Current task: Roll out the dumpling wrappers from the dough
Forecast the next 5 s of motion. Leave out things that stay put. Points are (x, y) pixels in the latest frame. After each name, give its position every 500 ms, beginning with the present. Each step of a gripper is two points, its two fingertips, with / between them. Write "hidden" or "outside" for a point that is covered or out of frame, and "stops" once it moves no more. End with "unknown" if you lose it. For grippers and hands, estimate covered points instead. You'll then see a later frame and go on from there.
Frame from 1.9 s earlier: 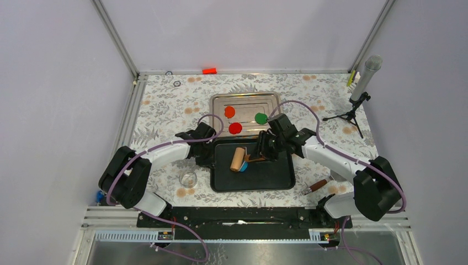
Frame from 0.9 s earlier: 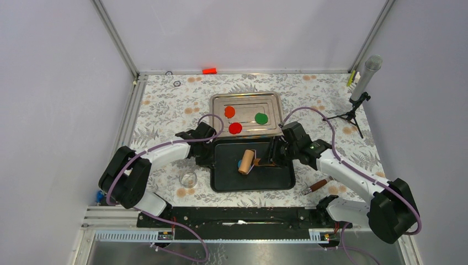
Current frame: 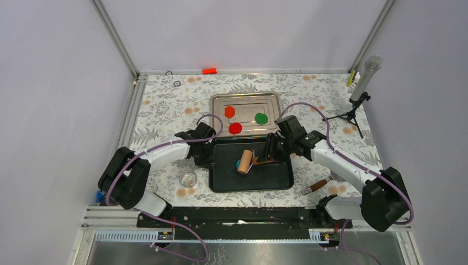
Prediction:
wooden dough roller: (254, 162) (254, 162) (260, 164) (257, 163) (256, 162) (256, 161) (255, 161) (263, 162) (267, 160) (263, 159) (254, 160)
blue dough: (242, 165) (241, 165) (246, 165) (243, 165) (242, 165) (242, 165) (241, 165) (252, 165) (261, 165) (259, 165) (249, 167)
robot's left gripper: (211, 167)/(212, 167) (210, 168)/(211, 167) (210, 168)/(211, 167) (210, 168)/(211, 167) (210, 167)/(211, 167) (209, 168)/(210, 168) (205, 166)/(210, 166) (209, 156)/(216, 155) stops
robot's right gripper: (259, 162)/(264, 164) (259, 162)/(264, 164) (264, 165)/(269, 166) (261, 162)/(266, 164) (264, 164)/(270, 166) (259, 159)/(265, 161) (257, 160)/(263, 162) (265, 160)/(271, 162) (271, 160)/(278, 161) (266, 157)/(273, 158) (252, 158)/(258, 159)

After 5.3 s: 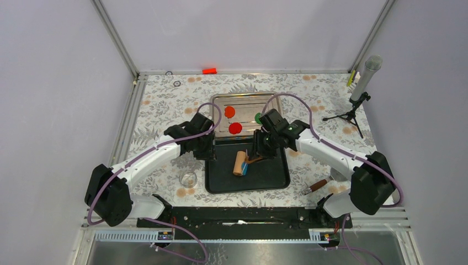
wooden dough roller: (248, 161) (251, 163) (253, 165) (257, 166) (260, 167) (257, 166) (252, 165) (250, 163) (248, 166) (247, 171) (247, 171)
robot's left gripper: (211, 159)/(216, 158) (221, 163)/(224, 162) (220, 162)/(223, 162) (217, 162)/(219, 162) (216, 161)/(219, 161) (216, 161)/(219, 161) (216, 161)/(219, 161) (216, 161)/(218, 161) (221, 159)/(223, 159) (230, 172)/(230, 172) (230, 174)/(230, 174)
robot's right gripper: (250, 159)/(256, 160) (255, 164)/(260, 165) (257, 166)/(263, 167) (260, 166)/(265, 168) (264, 169)/(270, 172) (259, 168)/(264, 170) (256, 166)/(261, 169) (256, 165)/(261, 167) (254, 171)/(258, 172) stops

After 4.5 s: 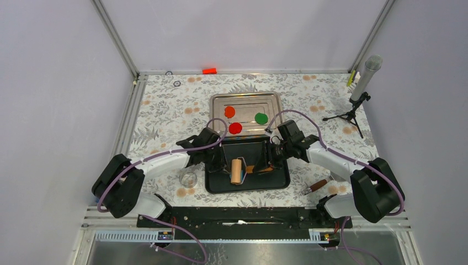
wooden dough roller: (247, 171) (247, 171) (247, 171) (246, 169) (254, 161) (263, 155) (266, 150) (250, 161) (237, 169) (235, 171) (238, 165)
robot's left gripper: (230, 172)/(230, 172) (230, 175)/(230, 174) (230, 175)/(230, 175) (230, 175)/(231, 175) (231, 171)/(232, 171) (234, 163)/(237, 162) (226, 157)/(232, 156) (202, 159)/(209, 155) (200, 162)/(207, 158) stops
robot's right gripper: (253, 171)/(258, 172) (253, 171)/(258, 172) (254, 172)/(258, 173) (252, 170)/(255, 171) (261, 163)/(265, 165) (266, 159)/(272, 160) (273, 152)/(279, 151) (254, 166)/(259, 164) (240, 169)/(245, 167) (241, 174)/(246, 171) (242, 166)/(247, 163)

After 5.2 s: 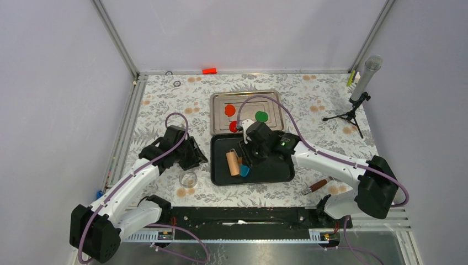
wooden dough roller: (241, 162) (241, 159) (242, 159) (243, 159) (243, 157) (248, 154) (256, 161) (249, 165) (249, 168) (254, 164) (260, 156)
blue dough: (243, 169) (244, 167) (244, 167) (245, 167) (246, 166) (246, 166) (246, 170) (246, 173) (247, 174) (249, 169) (255, 159)
robot's left gripper: (199, 164)/(206, 160) (200, 165)/(209, 161) (205, 168)/(217, 164) (214, 170)/(216, 169) (216, 170)/(217, 169) (216, 170)/(217, 170) (215, 171)/(216, 171) (216, 173)/(217, 173) stops
robot's right gripper: (244, 162)/(249, 158) (244, 159)/(249, 156) (244, 159)/(249, 156) (246, 160)/(251, 157) (247, 158)/(252, 154) (250, 152)/(255, 148) (257, 156)/(261, 151) (251, 162)/(254, 156) (250, 166)/(253, 160) (255, 162)/(259, 156) (261, 154)/(264, 148)

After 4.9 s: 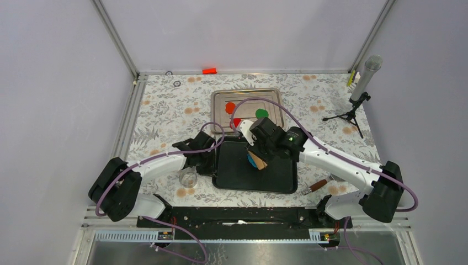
wooden dough roller: (260, 156) (265, 154) (261, 159) (265, 159) (275, 156) (270, 159) (263, 160) (264, 161) (263, 162) (260, 161) (259, 160)
robot's right gripper: (260, 155)/(264, 149) (264, 153)/(269, 148) (264, 159)/(270, 156) (272, 148)/(278, 144) (273, 155)/(278, 150) (267, 157)/(272, 152) (260, 154)/(265, 149) (261, 155)/(266, 151) (260, 158)/(266, 154) (259, 158)/(265, 154) (255, 153)/(260, 150)

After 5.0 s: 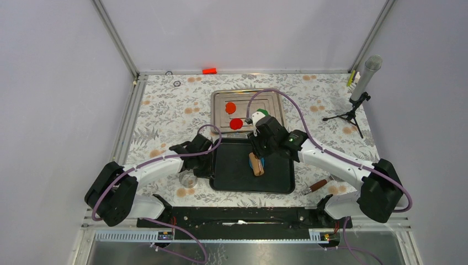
wooden dough roller: (259, 160) (259, 160) (262, 166) (263, 167) (260, 169) (257, 172) (259, 172) (260, 167) (262, 165) (256, 164) (251, 153)
blue dough: (257, 162) (257, 162) (260, 168) (260, 170) (257, 171) (252, 173) (252, 176) (247, 174) stops
robot's left gripper: (213, 177)/(214, 177) (213, 177)/(214, 177) (214, 180)/(215, 180) (215, 179)/(216, 179) (213, 181)/(214, 181) (214, 180)/(215, 180) (215, 180)/(216, 180) (215, 179)/(216, 179) (215, 178)/(216, 178) (214, 178)/(216, 178) (210, 158)/(225, 157)
robot's right gripper: (254, 153)/(259, 149) (253, 152)/(258, 148) (258, 157)/(264, 154) (261, 160)/(267, 157) (259, 161)/(264, 159) (256, 162)/(261, 160) (253, 165)/(258, 163) (256, 159)/(261, 157) (261, 156)/(267, 154) (256, 154)/(262, 153) (254, 144)/(259, 142)

